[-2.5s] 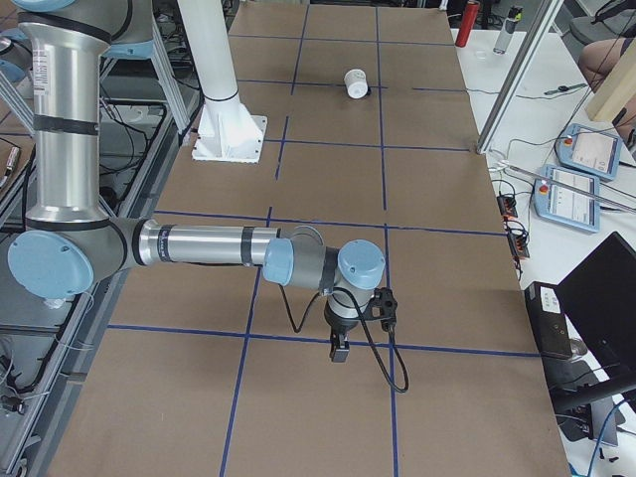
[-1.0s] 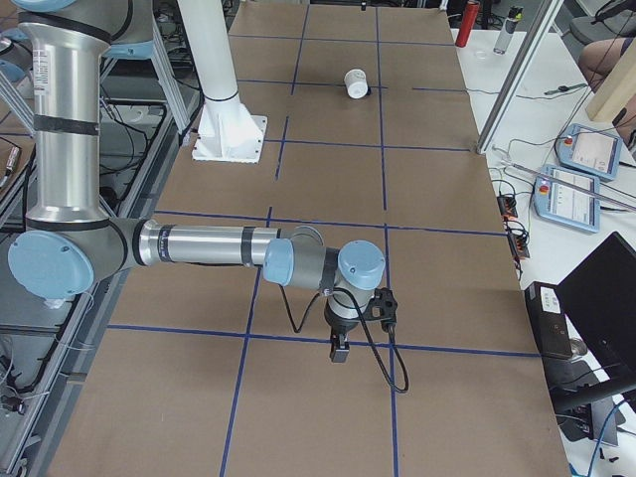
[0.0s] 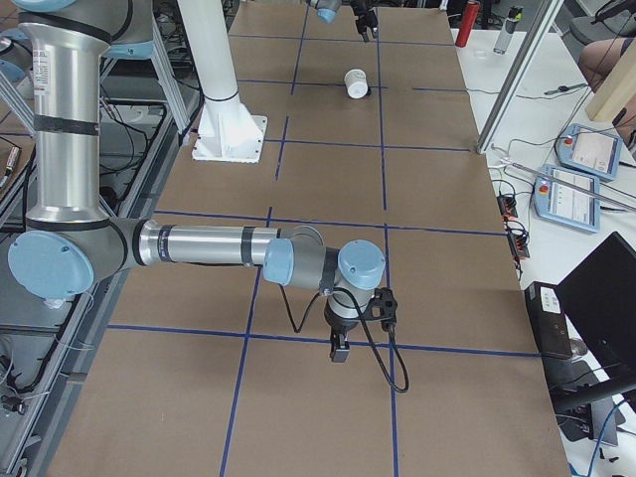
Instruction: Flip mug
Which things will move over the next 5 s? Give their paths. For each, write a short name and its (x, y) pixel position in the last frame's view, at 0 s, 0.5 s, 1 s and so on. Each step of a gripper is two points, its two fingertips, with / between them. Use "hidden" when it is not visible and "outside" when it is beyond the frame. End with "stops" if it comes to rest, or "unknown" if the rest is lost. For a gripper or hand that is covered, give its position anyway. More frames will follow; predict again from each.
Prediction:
white mug with black handle: (357, 83) (357, 83) (357, 83) (357, 83) (357, 83) (357, 83) (357, 83) (357, 83) (361, 79) (366, 78) (369, 90)
robot's left gripper: (364, 46)/(372, 42) (364, 55)/(370, 44) (359, 69)/(365, 57) (352, 75)/(358, 65) (344, 83)/(349, 73) (348, 80)/(351, 69) (356, 80)/(359, 68) (359, 83)/(362, 73) (361, 77)/(362, 76) (365, 71)/(365, 70) (377, 85)/(378, 85)

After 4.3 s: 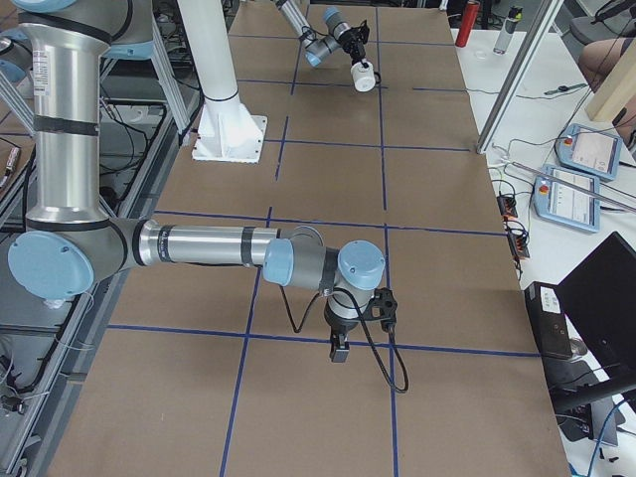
white mug with black handle: (364, 77) (369, 84) (367, 103) (365, 120) (360, 126) (355, 132) (357, 133) (354, 135) stops
robot's left gripper: (363, 71)/(364, 70) (372, 79)/(372, 78) (382, 102)/(383, 102) (366, 127)/(367, 127) (360, 136)/(361, 137) (359, 137)/(360, 138) (361, 137)/(362, 138) (356, 141)/(357, 142) (354, 141)/(356, 146) (364, 105)/(369, 121) (384, 49)/(386, 61)

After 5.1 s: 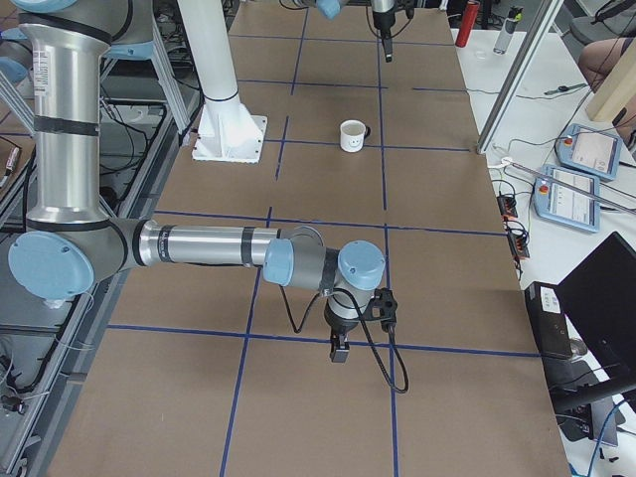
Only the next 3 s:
robot's left gripper: (386, 42)/(388, 55) outside/(386, 3) outside outside outside outside outside

